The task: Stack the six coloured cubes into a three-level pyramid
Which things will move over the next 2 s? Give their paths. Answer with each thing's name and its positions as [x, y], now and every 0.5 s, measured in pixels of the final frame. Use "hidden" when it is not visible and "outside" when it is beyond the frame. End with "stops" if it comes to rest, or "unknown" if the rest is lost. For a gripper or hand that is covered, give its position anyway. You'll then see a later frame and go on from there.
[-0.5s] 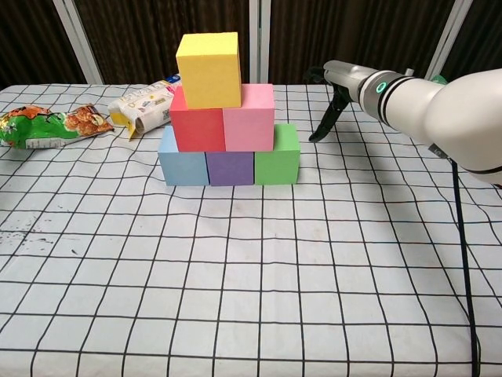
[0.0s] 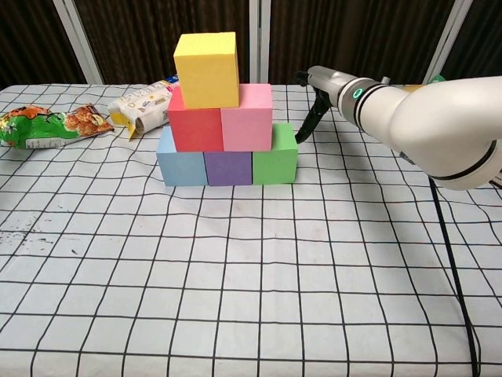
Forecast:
robot's right hand: [297, 110] [297, 109] [329, 52] [479, 29] outside

